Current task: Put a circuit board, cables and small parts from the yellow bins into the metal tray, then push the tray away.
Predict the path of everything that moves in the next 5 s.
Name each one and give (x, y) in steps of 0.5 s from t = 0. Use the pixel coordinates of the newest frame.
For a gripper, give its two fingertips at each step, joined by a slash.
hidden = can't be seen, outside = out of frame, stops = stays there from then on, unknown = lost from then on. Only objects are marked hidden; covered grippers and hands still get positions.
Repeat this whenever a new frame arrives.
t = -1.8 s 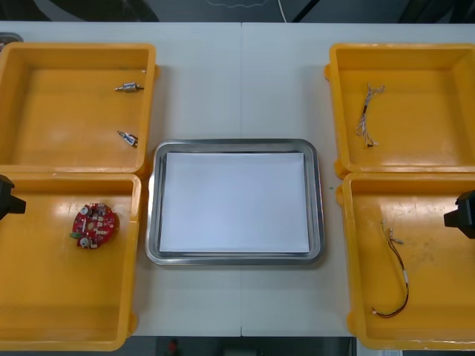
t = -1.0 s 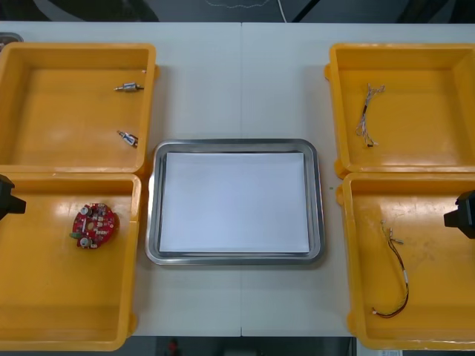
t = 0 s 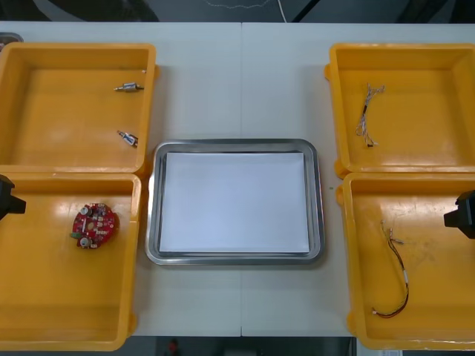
robot's left gripper: (22, 210)/outside (22, 210)/outside (22, 210)/outside (22, 210)/outside (23, 213)/outside (39, 223)/(11, 228) (76, 217)/(51, 228) (84, 221)/(61, 233) (92, 229)/(70, 240) (93, 233)/(70, 244) (92, 238)/(69, 248)
robot's right gripper: (446, 221)/outside (446, 221)/outside (446, 221)/outside (446, 221)/outside (445, 220)/outside (444, 225)/(474, 225) (447, 265)/outside (418, 259)/(447, 261) (401, 270)/(427, 272) (392, 279)/(417, 282) (389, 282)/(413, 284)

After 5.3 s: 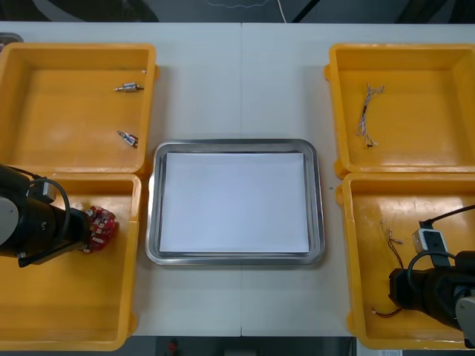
red round circuit board: (94, 229) (90, 234) (76, 223) (117, 215) (169, 217) (195, 215) (194, 217) stops
red, black and yellow cable: (400, 274) (404, 274) (446, 265) (471, 243) hidden (460, 197) (458, 196) (457, 196) (416, 193) (339, 193) (304, 210)
robot's left gripper: (86, 240)/(75, 246) (81, 244)/(74, 247) (63, 234)/(55, 237) (107, 222)/(98, 222) (160, 220)/(153, 219) (183, 219)/(176, 217) (186, 222)/(175, 220) (189, 221)/(166, 217) (174, 182)/(148, 181) (146, 133)/(119, 139) (107, 128)/(82, 138)
robot's right gripper: (394, 284)/(408, 285) (404, 285)/(405, 285) (446, 273)/(446, 273) outside outside (459, 200)/(460, 199) (458, 201)/(458, 200) (458, 201)/(459, 200) (419, 193)/(419, 193) (336, 190)/(337, 189) (301, 208)/(301, 207)

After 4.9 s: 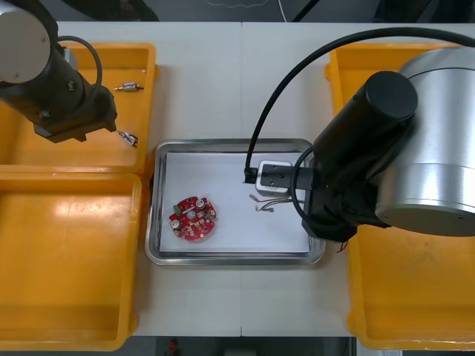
red, black and yellow cable: (310, 209) (277, 213) (268, 215) (265, 217) stops
small silver motor: (129, 139) (129, 139) (129, 139) (129, 139) (129, 139) (129, 139) (123, 140) (115, 130) (131, 138) (163, 162) (175, 174)
robot's left gripper: (112, 130)/(86, 139) (109, 114)/(88, 126) (121, 124)/(102, 136) (127, 129)/(109, 141) (135, 133)/(116, 144) (140, 138)/(121, 148) (133, 141)/(127, 144) (116, 125)/(110, 129) (138, 132)/(130, 135) (180, 163)/(172, 164) (185, 174)/(177, 175)
robot's right gripper: (311, 206)/(311, 205) (277, 208)/(277, 207) (269, 217)/(269, 217) (271, 223)/(271, 218) (275, 230)/(273, 206) (287, 212)/(288, 187) (296, 161)/(307, 136) (322, 128)/(343, 111) (368, 107)/(395, 99) (389, 113)/(415, 110) (404, 102)/(432, 103)

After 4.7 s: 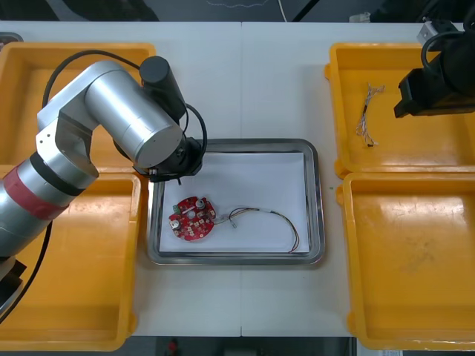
white wire bundle: (367, 116) (367, 116) (367, 116) (367, 116) (367, 116) (367, 116) (377, 116) (387, 117) (392, 83) (351, 69) (307, 108)
robot's left gripper: (184, 169)/(176, 170) (184, 175)/(177, 176) (192, 175)/(170, 177) (201, 166)/(177, 168) (172, 124)/(147, 127) (140, 92)/(117, 95) (128, 88)/(108, 85) (125, 86)/(107, 78) (124, 83)/(106, 76) (135, 83)/(117, 77) (139, 87)/(121, 80)
robot's right gripper: (397, 115)/(423, 114) (399, 100)/(427, 101) (374, 98)/(399, 101) (368, 102)/(390, 106) (361, 109)/(382, 115) (356, 117)/(376, 124) (367, 121)/(367, 121) (385, 122)/(385, 122) (395, 83)/(396, 83) (358, 57)/(359, 56) (305, 118)/(305, 118)

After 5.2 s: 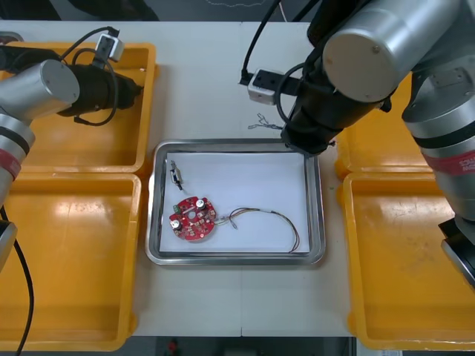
white wire bundle: (291, 132) (266, 159) (263, 168) (264, 172) stops
small silver motor: (130, 88) (127, 87) (115, 85) (101, 82) (89, 81) hidden hidden hidden hidden (200, 177) (200, 177)
robot's left gripper: (141, 90)/(123, 84) (136, 88)/(130, 86) (142, 93)/(136, 91) (112, 96)/(106, 94) (96, 85)/(89, 82) (123, 112)/(115, 110) (181, 148)/(172, 148) (204, 171)/(196, 170) (208, 175)/(192, 173) (212, 174)/(189, 171) (186, 155)/(160, 155)
robot's right gripper: (296, 136)/(296, 135) (260, 161)/(260, 161) (267, 178)/(267, 177) (266, 187)/(268, 165) (286, 179)/(290, 155) (299, 134)/(316, 112) (356, 145)/(382, 137) (398, 160)/(425, 160) (435, 188)/(464, 190) (439, 202)/(468, 205) (439, 203)/(468, 206)

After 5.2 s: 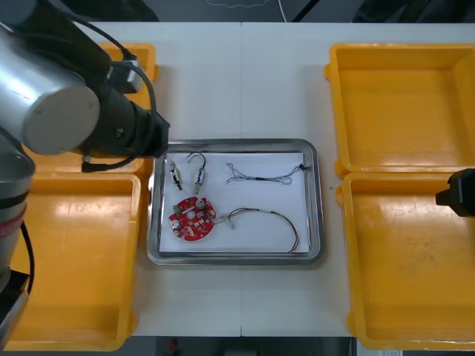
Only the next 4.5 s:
red round circuit board: (192, 219) (192, 219) (192, 219) (192, 219) (192, 219) (192, 219) (193, 218) (193, 217) (194, 209) (197, 189)
red, black and yellow cable: (263, 217) (263, 217) (263, 217) (263, 217) hidden (263, 217) (263, 217) (264, 216) (265, 207) (266, 188)
white wire bundle: (266, 176) (266, 176) (266, 176) (266, 176) (266, 176) (266, 176) (266, 175) (266, 174) (267, 167) (268, 150)
small silver motor: (176, 177) (176, 177) (176, 177) (176, 177) (176, 177) (176, 177) (176, 176) (177, 174) (178, 167) (181, 149)
small silver motor: (200, 177) (200, 177) (200, 177) (200, 177) (200, 177) (200, 177) (200, 176) (200, 174) (201, 167) (204, 150)
metal tray with white paper liner: (235, 202) (235, 202) (235, 202) (235, 202) (235, 202) (235, 202) (235, 201) (235, 200) (236, 192) (237, 173)
robot's left gripper: (162, 146)/(135, 147) (83, 140)/(56, 140) (34, 179)/(4, 180) (30, 210)/(0, 211) stops
robot's right gripper: (437, 201)/(466, 202) (375, 211)/(398, 204) (313, 227)/(331, 208) (266, 250)/(273, 222) (236, 266)/(239, 239) (236, 278)/(237, 251) (234, 274)/(235, 248) (234, 264)/(234, 256) (235, 256)/(235, 249) (238, 225)/(238, 219)

